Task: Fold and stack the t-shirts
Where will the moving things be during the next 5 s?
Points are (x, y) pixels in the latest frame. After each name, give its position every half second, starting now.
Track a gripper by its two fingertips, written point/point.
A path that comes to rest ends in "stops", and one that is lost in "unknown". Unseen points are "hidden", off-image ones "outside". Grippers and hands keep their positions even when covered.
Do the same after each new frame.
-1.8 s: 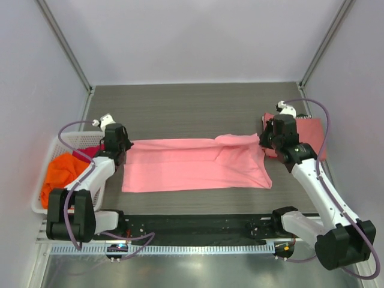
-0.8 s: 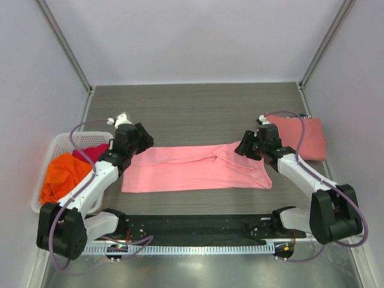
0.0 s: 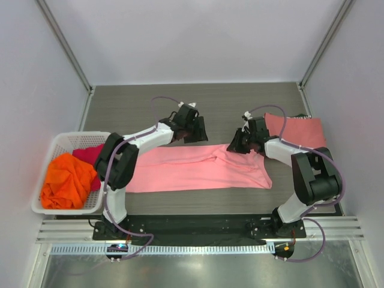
robot's left gripper: (198, 141)/(207, 140) (206, 149)/(215, 148) (213, 152)/(222, 152) (217, 164)/(224, 165) (211, 167)/(216, 167) (212, 168)/(219, 168) (213, 172)/(218, 172) (218, 174)/(218, 174) (212, 173)/(212, 173) (213, 173)/(213, 173) (204, 171)/(213, 170)
robot's right gripper: (227, 149)/(228, 150) (227, 158)/(228, 158) (228, 169)/(235, 170) (244, 162)/(248, 163) (245, 168)/(246, 169) (241, 173)/(249, 176) (247, 165)/(257, 168) (246, 168)/(256, 171) (245, 166)/(255, 169) (245, 172)/(245, 172) (244, 179)/(250, 182)

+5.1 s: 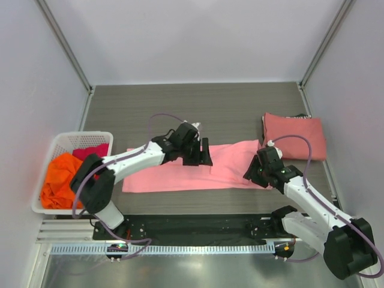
light pink t-shirt: (199, 167) (198, 167) (184, 144) (182, 138) (182, 138) (182, 138) (182, 138) (182, 138) (187, 140) (198, 144) (199, 144)
robot's left gripper: (199, 165)/(212, 164) (172, 161)/(187, 160) (154, 164)/(169, 161) (165, 174)/(179, 175) (170, 184)/(179, 187) (178, 184)/(178, 184) (189, 180)/(200, 184) (167, 181)/(173, 183) (183, 184)/(183, 184) (218, 186)/(236, 191) (171, 181)/(184, 180)
robot's right gripper: (244, 177)/(253, 181) (244, 175)/(258, 181) (224, 123)/(236, 127) (220, 106)/(236, 112) (220, 119)/(235, 125) (226, 118)/(240, 125) (229, 118)/(243, 126) (229, 117)/(242, 124) (230, 118)/(243, 126) (242, 118)/(257, 127) (222, 174)/(233, 179)

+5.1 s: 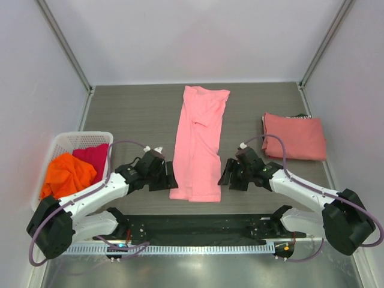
light pink t-shirt: (199, 144) (199, 144) (199, 144) (200, 142) (201, 133) (202, 124) stops
robot's left gripper: (165, 188)/(178, 186) (163, 194)/(174, 193) (170, 196)/(175, 195) (178, 193)/(178, 193) (181, 157)/(181, 157) (181, 132)/(181, 132) (182, 118)/(190, 110) (171, 141)/(181, 134) (173, 152)/(180, 148) (177, 155)/(182, 152) (180, 152)/(180, 152)
robot's right gripper: (219, 183)/(230, 187) (216, 197)/(219, 198) (217, 198)/(217, 198) (219, 195)/(219, 195) (224, 150)/(224, 150) (224, 131)/(224, 131) (218, 112)/(229, 117) (220, 145)/(228, 149) (219, 153)/(219, 153) (220, 155)/(220, 155) (221, 150)/(221, 150)

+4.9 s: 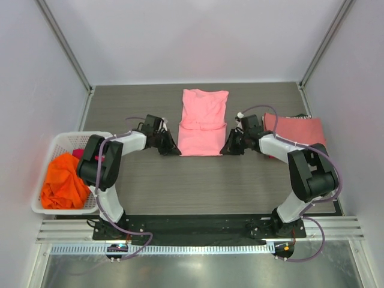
light pink t-shirt: (203, 123) (203, 131) (204, 147) (204, 144) (205, 140) (205, 139) (205, 139) (205, 139) (203, 138) (202, 138) (197, 137)
folded shirt stack with dark salmon top: (294, 137) (294, 137) (294, 137) (294, 137) (294, 137) (294, 137) (294, 137) (294, 137) (294, 137) (294, 137) (285, 136)
robot's left gripper: (181, 153)/(181, 153) (176, 148)/(176, 148) (179, 164)/(179, 164) (180, 136)/(180, 136) (179, 121)/(188, 113) (171, 130)/(184, 121) (177, 133)/(190, 126) (186, 130)/(186, 129) (183, 129)/(183, 129) (181, 130)/(181, 130) (176, 130)/(176, 130)
robot's right gripper: (221, 153)/(221, 153) (226, 142)/(226, 142) (233, 158)/(234, 158) (230, 132)/(231, 132) (223, 113)/(231, 117) (223, 119)/(235, 124) (222, 126)/(232, 130) (229, 127)/(241, 130) (247, 128)/(258, 127) (261, 135)/(268, 132) (265, 136)/(265, 136)

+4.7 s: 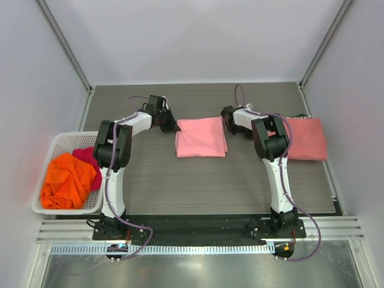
light pink t-shirt: (201, 137) (193, 137) (187, 136) (187, 135) (187, 134) (187, 135) (201, 137) (239, 134) (261, 133) (270, 133) (282, 136)
folded shirt stack with dark salmon top: (295, 137) (276, 135) (265, 133) stops
robot's left gripper: (180, 130)/(180, 130) (169, 130)/(169, 130) (167, 124)/(167, 124) (167, 126)/(167, 126) (167, 125)/(167, 125) (167, 125)/(167, 125) (181, 122)/(181, 122) (217, 125)/(217, 125) (248, 133)/(248, 133) (253, 125)/(253, 125) (258, 130)/(258, 130)
robot's right gripper: (268, 136)/(268, 136) (249, 136)/(249, 135) (220, 121)/(231, 119) (207, 122)/(219, 125) (200, 119)/(208, 121) (199, 118)/(199, 118) (212, 113)/(212, 113) (270, 110)/(270, 110) (296, 120)/(296, 120) (302, 113)/(302, 113) (308, 115)/(308, 115)

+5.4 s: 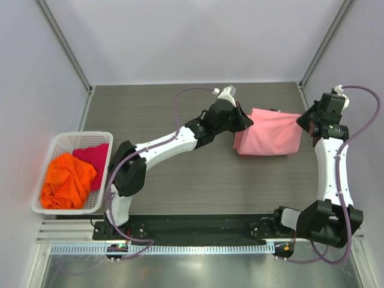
light pink t-shirt: (270, 133) (269, 131) (279, 141) (275, 143) (271, 141) (268, 135) (265, 131) (264, 127) stops
robot's left gripper: (252, 122)/(252, 122) (250, 118)/(250, 118) (257, 136)/(257, 136) (257, 136)/(257, 136) (256, 129)/(256, 129) (252, 123)/(252, 123) (244, 115)/(245, 115) (235, 119)/(241, 116) (203, 112)/(221, 107) (151, 158)/(171, 154) (140, 168)/(159, 166)
robot's right gripper: (301, 120)/(301, 120) (298, 115)/(298, 116) (307, 120)/(307, 121) (304, 131)/(304, 132) (301, 129)/(302, 129) (300, 119)/(300, 119) (287, 113)/(288, 113) (275, 102)/(285, 110) (260, 99)/(275, 105) (224, 155)/(243, 153) (228, 160)/(247, 160)

